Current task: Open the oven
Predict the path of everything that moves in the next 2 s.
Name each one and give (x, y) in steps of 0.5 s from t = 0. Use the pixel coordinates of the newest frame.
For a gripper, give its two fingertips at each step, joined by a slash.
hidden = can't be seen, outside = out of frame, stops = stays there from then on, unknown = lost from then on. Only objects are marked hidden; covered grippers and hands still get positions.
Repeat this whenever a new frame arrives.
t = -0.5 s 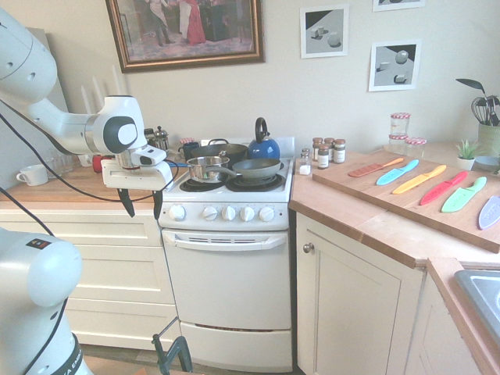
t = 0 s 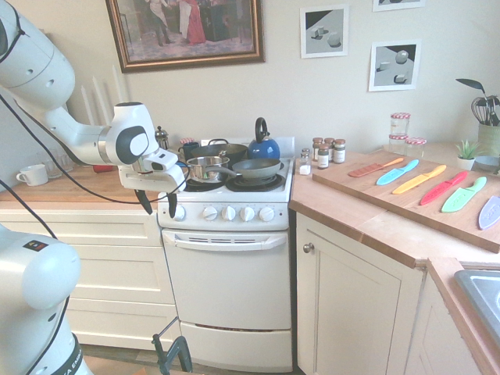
white oven door: (230, 280) (230, 280) (230, 280) (229, 283) (226, 294)
robot gripper with black fingers: (150, 214)/(172, 218) (184, 233)/(205, 236) (199, 236)/(219, 239) (209, 248)/(229, 249) (216, 281)/(240, 281)

